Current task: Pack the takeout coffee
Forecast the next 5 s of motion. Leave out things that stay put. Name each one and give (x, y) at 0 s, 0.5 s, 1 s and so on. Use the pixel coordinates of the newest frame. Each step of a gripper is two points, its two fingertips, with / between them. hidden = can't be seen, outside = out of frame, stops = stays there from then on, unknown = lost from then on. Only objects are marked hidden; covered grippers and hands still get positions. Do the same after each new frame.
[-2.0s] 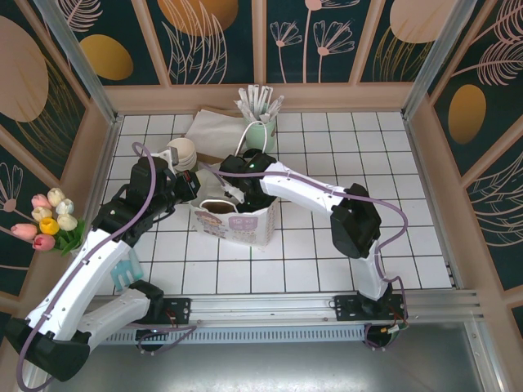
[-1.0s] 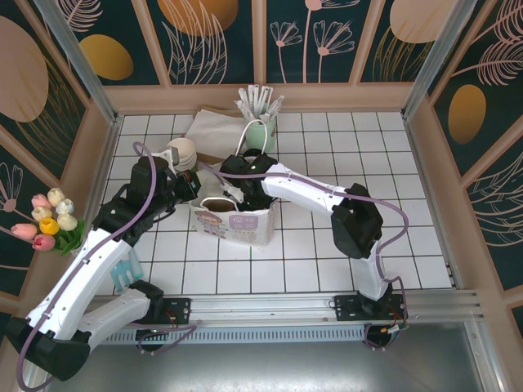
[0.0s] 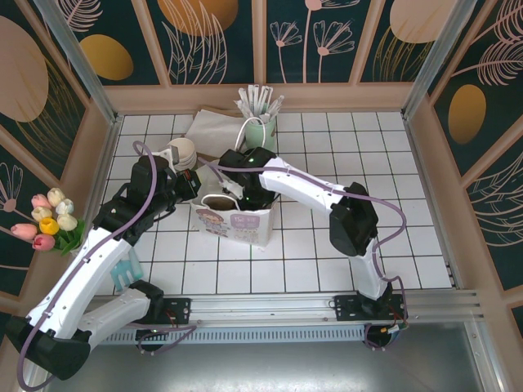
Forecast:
white printed paper bag: (235, 202) (235, 200) (236, 200) (236, 201) (237, 201) (237, 201) (239, 201) (242, 201) (243, 192) (246, 183) (249, 182)
coffee cup with black lid: hidden hidden (255, 212) (255, 212) (255, 212) (255, 212) (258, 212) (262, 212) (263, 200) (265, 190) (266, 189)
robot's left gripper: (197, 177)/(197, 177) (196, 175)/(196, 175) (196, 174)/(196, 174) (196, 175)/(196, 175) (196, 175)/(196, 175) (196, 175)/(197, 174) (198, 172)/(198, 172) (202, 174)/(202, 174) (200, 178)/(204, 175) (204, 170)/(207, 168) (214, 166)/(216, 165)
robot's right gripper: (245, 224)/(262, 207) (239, 221)/(259, 200) (236, 217)/(254, 194) (233, 211)/(250, 185) (229, 191)/(247, 162) (243, 160)/(271, 135) (269, 157)/(298, 158) (275, 183)/(291, 188) (282, 164)/(283, 164) (287, 132)/(304, 135) (296, 90)/(307, 92)

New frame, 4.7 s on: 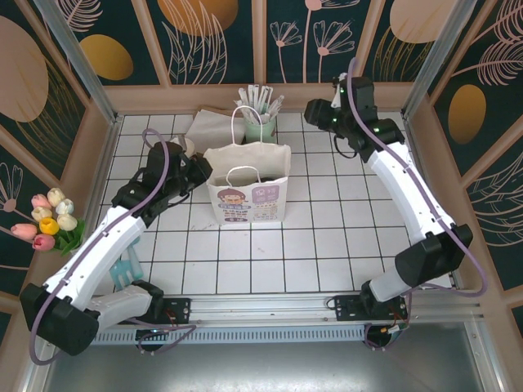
paper-wrapped straw: (270, 115) (270, 115) (270, 115) (270, 115) (270, 115) (272, 106) (274, 97) (277, 99) (281, 116) (285, 134) (270, 155)
robot's left gripper: (206, 167)/(208, 166) (220, 166)/(221, 165) (218, 167)/(220, 166) (218, 167)/(220, 165) (217, 167)/(220, 165) (218, 167)/(220, 165) (218, 166)/(220, 166) (219, 165)/(220, 165) stops
robot's right gripper: (309, 110)/(323, 114) (290, 89)/(299, 92) (283, 98)/(290, 101) (281, 99)/(287, 103) (281, 102)/(284, 104) (282, 98)/(282, 98) (279, 84)/(280, 84) (294, 70)/(294, 70) (318, 98)/(318, 98) (316, 130)/(316, 130) (299, 150)/(299, 150)

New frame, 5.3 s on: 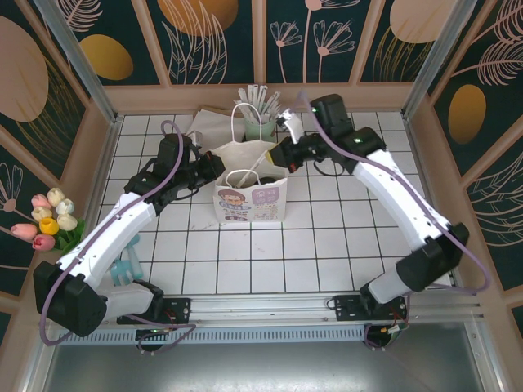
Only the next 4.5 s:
white printed paper bag: (251, 181) (251, 181) (253, 180) (259, 180) stops
paper-wrapped straw: (253, 168) (255, 173) (258, 177) (264, 177) stops
robot's left gripper: (222, 166)/(223, 165) (222, 166)/(223, 165) (227, 166)/(228, 166) (232, 170)/(239, 166) (192, 150)/(214, 135) (178, 110)/(207, 103) (198, 117)/(222, 115) (204, 134)/(228, 129) (206, 139)/(228, 132) (215, 148)/(233, 140)
robot's right gripper: (268, 156)/(268, 156) (255, 161)/(255, 160) (277, 151)/(303, 135) (324, 133)/(353, 138) (328, 126)/(356, 137) (333, 125)/(360, 138) (335, 128)/(362, 142) (333, 127)/(360, 141) (332, 127)/(359, 142) (327, 124)/(353, 139)

